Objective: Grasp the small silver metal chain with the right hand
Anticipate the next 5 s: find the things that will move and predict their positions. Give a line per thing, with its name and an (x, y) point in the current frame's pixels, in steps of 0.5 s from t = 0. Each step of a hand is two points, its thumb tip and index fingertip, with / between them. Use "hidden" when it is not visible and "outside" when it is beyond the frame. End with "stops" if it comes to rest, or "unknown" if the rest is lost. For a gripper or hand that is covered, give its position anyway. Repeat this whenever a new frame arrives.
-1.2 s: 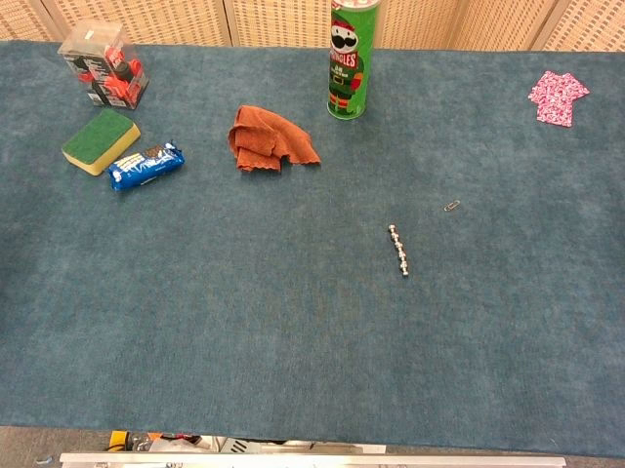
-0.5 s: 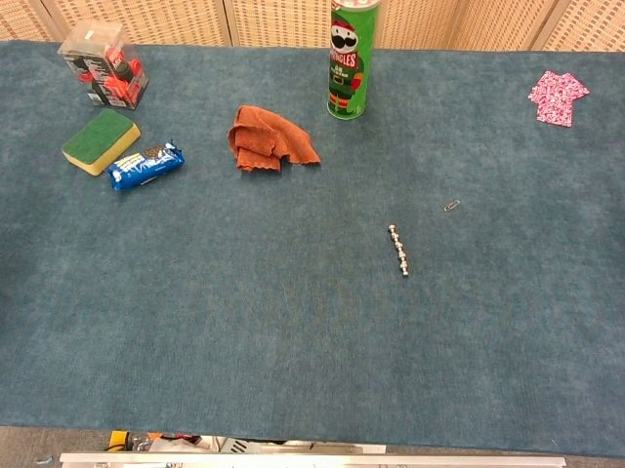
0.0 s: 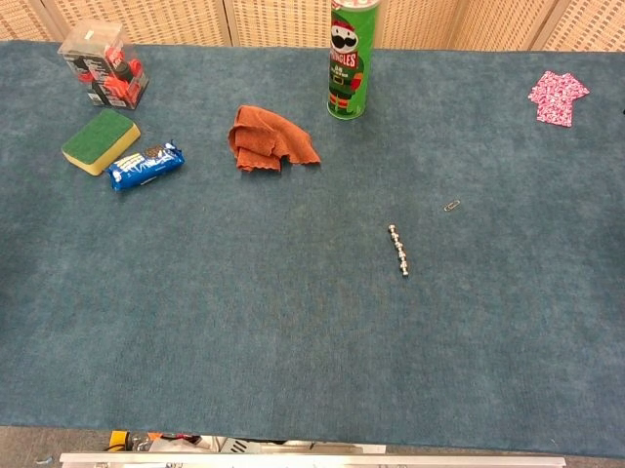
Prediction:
right robot hand: outside (587, 206)/(548, 107) (522, 228)/(473, 175) (453, 259)/(399, 226) (433, 263)/(398, 245) (425, 269)/(399, 255) (418, 272)/(398, 260) (411, 272)/(397, 261) (407, 272)/(395, 263) (404, 268)/(393, 262) (402, 264)/(392, 258)

